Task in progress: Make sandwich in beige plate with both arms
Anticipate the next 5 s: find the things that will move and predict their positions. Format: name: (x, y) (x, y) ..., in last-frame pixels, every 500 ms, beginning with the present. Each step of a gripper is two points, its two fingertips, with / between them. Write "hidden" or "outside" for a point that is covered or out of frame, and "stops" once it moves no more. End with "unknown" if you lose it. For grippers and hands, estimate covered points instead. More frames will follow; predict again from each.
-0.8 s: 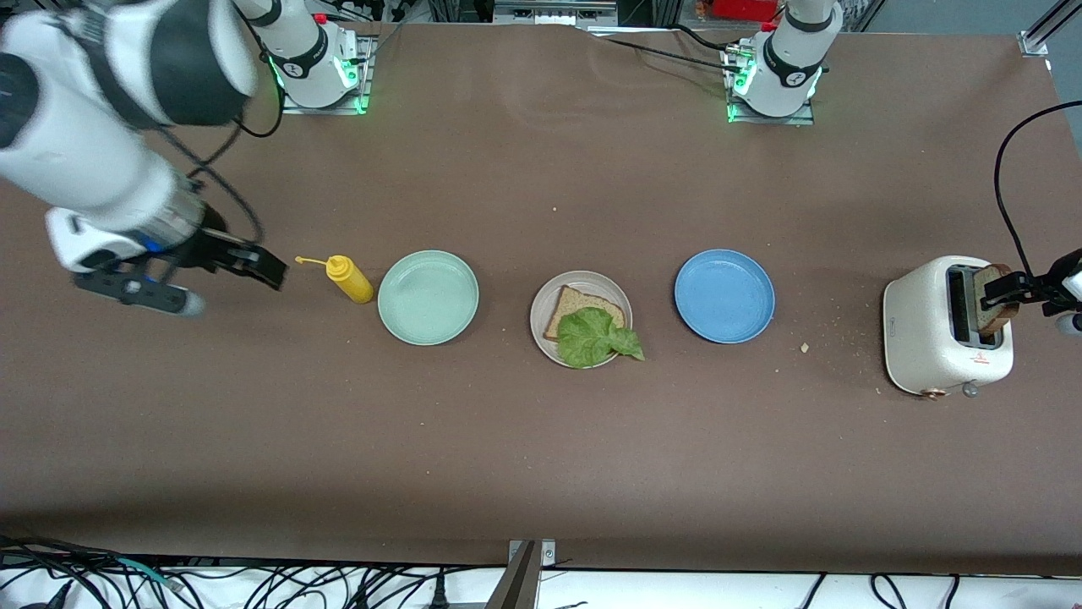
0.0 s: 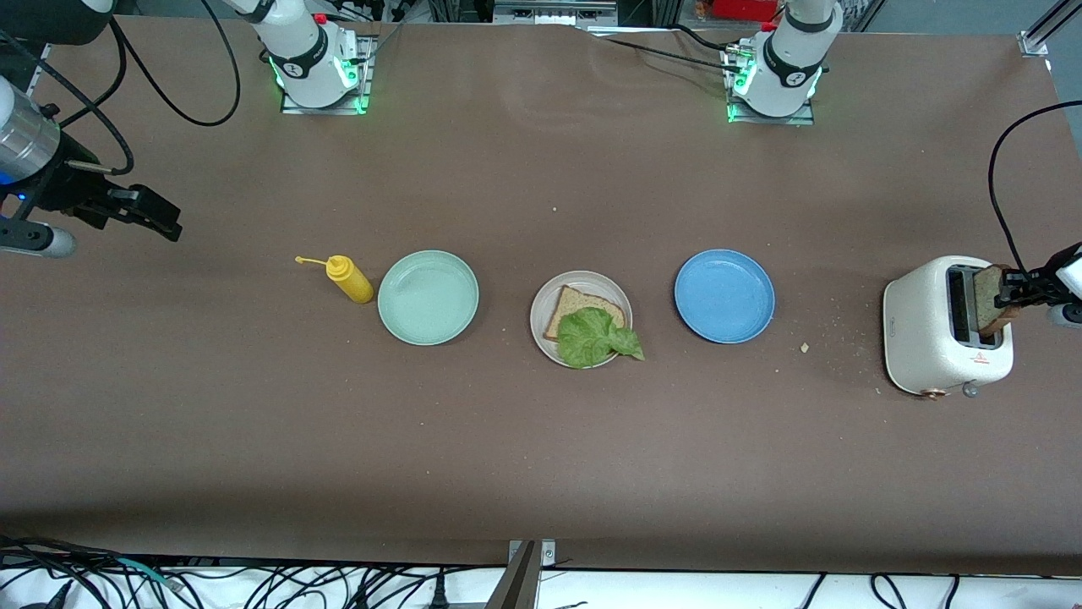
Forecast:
toasted bread slice: (992, 299) (1010, 298) (1017, 291) (930, 288) (813, 289) (734, 290) (657, 292) (607, 304) (579, 312) stops
robot's left gripper: (997, 302)/(1012, 304) (1023, 301)/(1030, 303) (1049, 286)/(1055, 288) (962, 282)/(966, 285) (811, 290)/(814, 292) (720, 291)/(723, 292) (674, 301)/(675, 302) (610, 310)/(612, 310) (587, 317)/(589, 318) (590, 323)/(592, 324) (591, 327)/(606, 333)
robot's right gripper: (107, 224)/(174, 236) (88, 199)/(154, 207) (80, 200)/(148, 205) (103, 206)/(168, 209) (103, 215)/(169, 217) (98, 219)/(164, 222) (99, 221)/(165, 224) (101, 221)/(167, 224) (104, 221)/(169, 224) (112, 224)/(175, 226) (115, 225)/(178, 226)

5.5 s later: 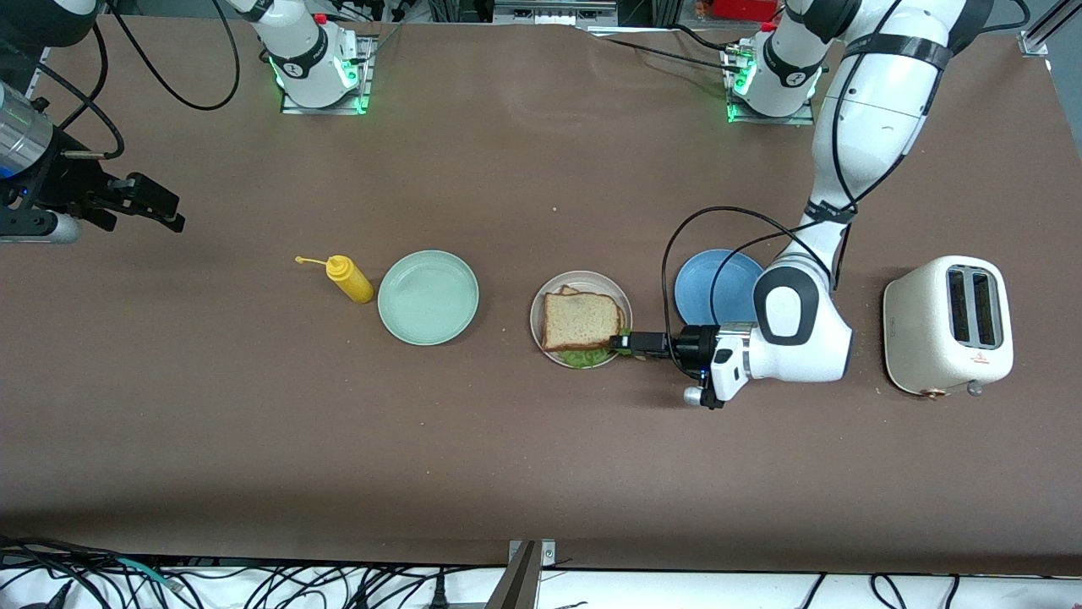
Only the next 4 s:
robot's left gripper: (610, 342)/(630, 349) (650, 363)/(671, 368) (706, 364)/(738, 372) (765, 351)/(807, 362) (826, 324)/(877, 336) (852, 287)/(908, 294) (907, 247)/(976, 254) (935, 201)/(1008, 207) (935, 185)/(1007, 192)
robot's right gripper: (115, 225)/(177, 226) (112, 226)/(176, 227) (110, 230)/(174, 231) (105, 229)/(169, 230) (97, 221)/(164, 223) (98, 221)/(164, 223) (96, 222)/(162, 224) stops

